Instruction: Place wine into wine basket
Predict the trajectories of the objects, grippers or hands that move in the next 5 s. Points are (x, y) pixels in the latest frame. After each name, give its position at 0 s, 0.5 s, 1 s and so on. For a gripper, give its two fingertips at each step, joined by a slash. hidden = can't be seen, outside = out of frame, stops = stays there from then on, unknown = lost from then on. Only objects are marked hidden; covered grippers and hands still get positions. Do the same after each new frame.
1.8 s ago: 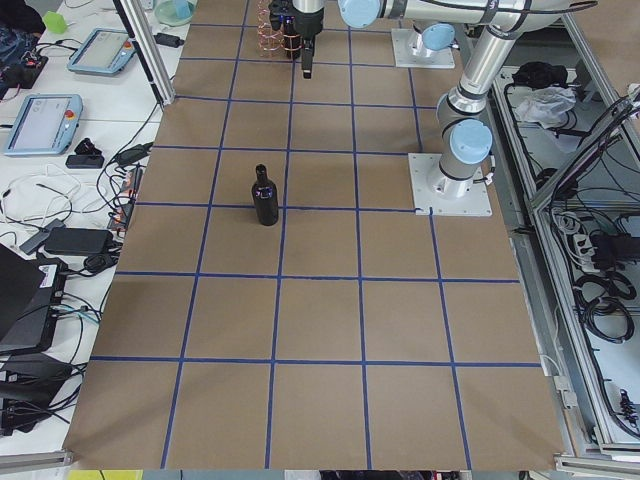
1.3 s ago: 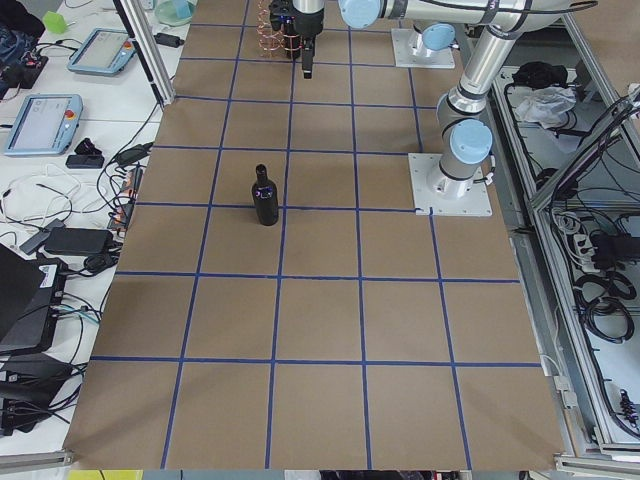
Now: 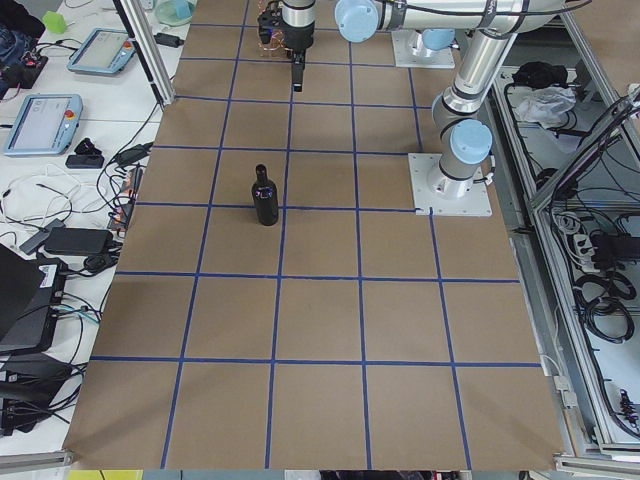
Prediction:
dark wine bottle: (265, 199) (265, 199) (265, 199) (265, 199) (265, 199) (265, 199) (265, 199) (265, 199) (265, 198) (267, 180) (274, 138)
robot's left gripper: (299, 91)/(301, 69) (276, 126)/(282, 102) (254, 162)/(262, 136) (249, 182)/(257, 156) (251, 188)/(257, 164) (255, 189)/(260, 169) (257, 190)/(262, 171) (259, 189)/(263, 174) (262, 186)/(265, 177) (262, 171)/(264, 162) (271, 119)/(273, 111)

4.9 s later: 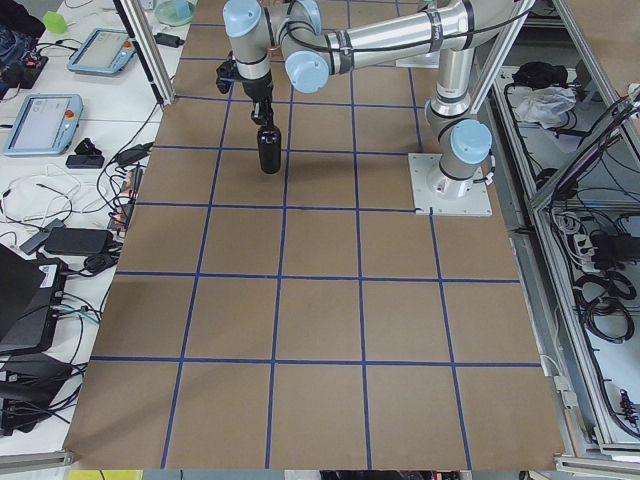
dark wine bottle: (269, 145) (293, 116) (316, 88) (328, 86) (338, 86) (342, 87) stops
robot's left gripper: (267, 130)/(269, 121) (290, 90)/(292, 83) (315, 69)/(316, 63) (331, 67)/(333, 61) (337, 66)/(339, 60) (342, 70)/(344, 65) (341, 70)/(343, 63) (333, 58)/(338, 41) (308, 69)/(311, 50) (292, 100)/(294, 79) (288, 129)/(289, 105)
robot's right gripper: outside outside outside outside outside outside outside outside outside (331, 23)/(331, 8) (345, 54)/(346, 38)

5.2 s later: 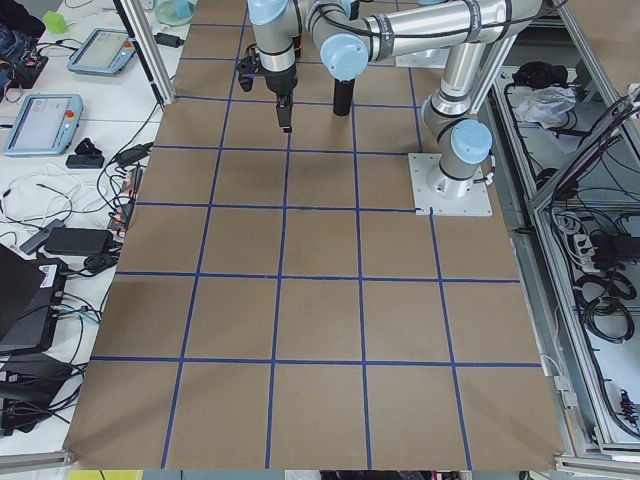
robot's left gripper: (288, 133)/(290, 109) (290, 137)/(291, 113) (290, 137)/(291, 113) (290, 138)/(291, 114) (291, 138)/(292, 114) (291, 138)/(292, 113) (291, 138)/(292, 113) (291, 137)/(292, 113) (291, 137)/(293, 113) (291, 132)/(292, 108) (294, 105)/(295, 83)
robot's right gripper: (347, 62)/(347, 45) (348, 70)/(348, 53) (350, 71)/(348, 55) (348, 71)/(346, 55) (347, 71)/(345, 55) (348, 72)/(347, 58) (349, 72)/(348, 63) (349, 70)/(348, 65) (342, 54)/(342, 48) outside outside

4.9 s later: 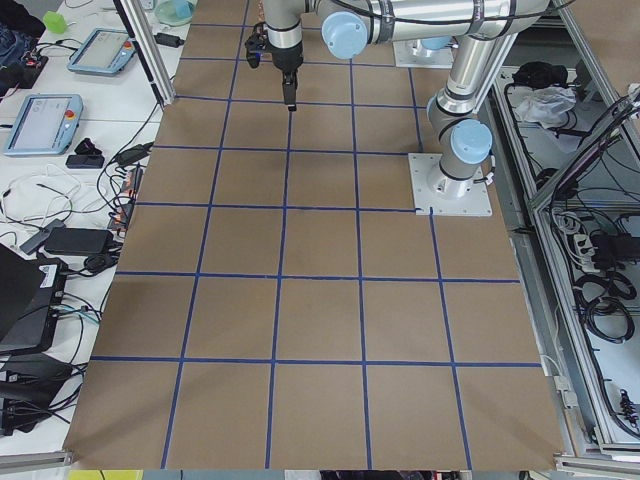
robot's left gripper: (293, 113)/(294, 90) (299, 87)/(301, 66) (301, 88)/(303, 67) (303, 92)/(304, 71) (298, 93)/(300, 72) (296, 96)/(298, 75) (297, 98)/(298, 77) (298, 96)/(300, 75) (302, 97)/(303, 76) stops

